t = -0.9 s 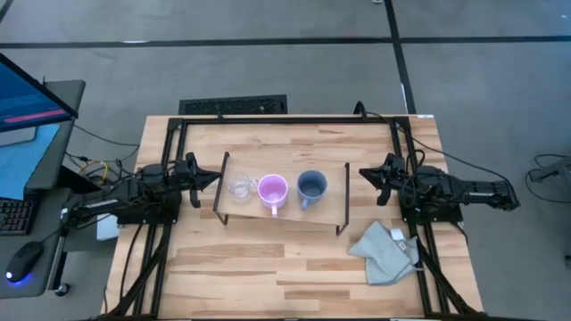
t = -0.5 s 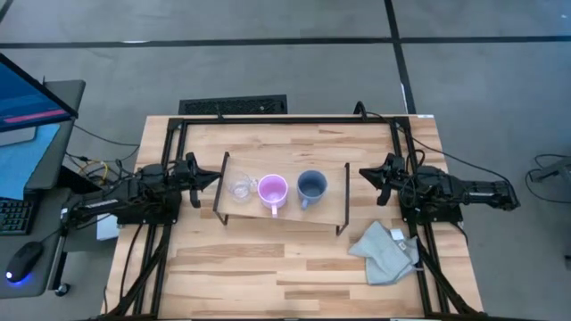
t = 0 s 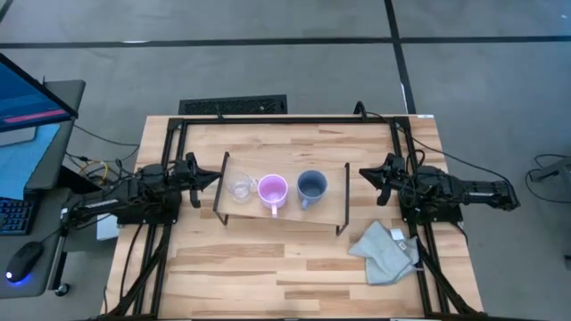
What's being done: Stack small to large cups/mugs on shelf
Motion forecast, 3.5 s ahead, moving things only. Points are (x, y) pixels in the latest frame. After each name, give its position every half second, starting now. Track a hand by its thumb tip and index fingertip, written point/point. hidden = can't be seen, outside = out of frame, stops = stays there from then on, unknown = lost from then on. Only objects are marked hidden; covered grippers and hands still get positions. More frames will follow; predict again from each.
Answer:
human hand: outside (4, 257)/(21, 253) (3, 259)/(20, 250) (2, 264)/(18, 249) (1, 269)/(16, 252) stops

